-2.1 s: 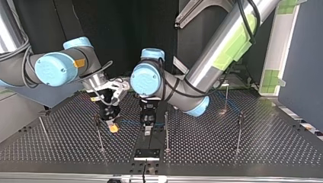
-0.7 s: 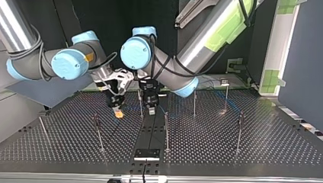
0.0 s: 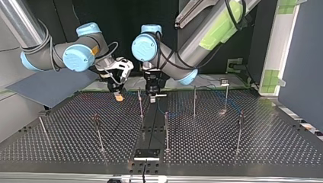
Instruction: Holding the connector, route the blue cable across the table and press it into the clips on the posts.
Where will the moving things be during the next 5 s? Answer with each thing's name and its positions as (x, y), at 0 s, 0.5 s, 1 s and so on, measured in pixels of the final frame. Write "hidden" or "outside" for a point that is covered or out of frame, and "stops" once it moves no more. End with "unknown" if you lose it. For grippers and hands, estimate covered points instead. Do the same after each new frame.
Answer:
robot's left gripper: (152, 101) (155, 88) (154, 79) (146, 88) (149, 89) (149, 94) (150, 102) (153, 108) (154, 104) (149, 98) (146, 80)
robot's right gripper: (122, 94) (122, 89) (121, 82) (120, 84) (122, 88) (119, 89) (115, 93) (109, 98) stops

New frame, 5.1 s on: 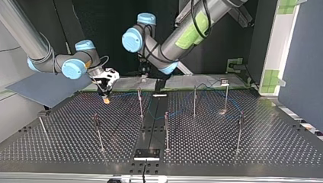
blue cable with connector: (184, 100) (182, 100) (182, 100) (182, 100) (182, 100) (182, 100) (182, 99) (182, 100) (179, 101) (177, 101) (174, 102)
robot's left gripper: (144, 78) (123, 82) (126, 87) (122, 91) (122, 96) (126, 96) (125, 93) (125, 97) (125, 101) (121, 99) (107, 112)
robot's right gripper: (110, 98) (106, 98) (105, 98) (106, 98) (106, 98) (106, 98) (106, 98) (103, 100) (95, 105) (87, 107) (75, 111)

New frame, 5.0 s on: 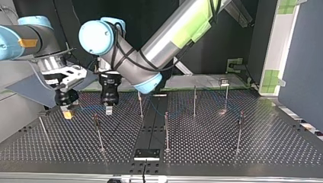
robot's left gripper: (107, 112) (111, 116) (104, 117) (110, 123) (111, 129) (116, 134) (117, 124) (116, 113) (104, 103) (108, 105) (114, 104)
robot's right gripper: (75, 111) (66, 114) (73, 110) (72, 112) (69, 115) (63, 123) (64, 123) (67, 123) (69, 122) (72, 122) (72, 122)

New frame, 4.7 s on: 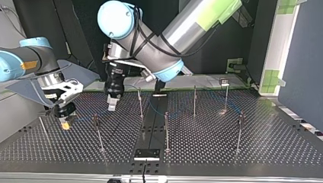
robot's left gripper: (109, 105) (117, 104) (126, 100) (136, 94) (142, 87) (149, 78) (157, 68) (165, 57) (174, 46) (177, 42) (177, 42)

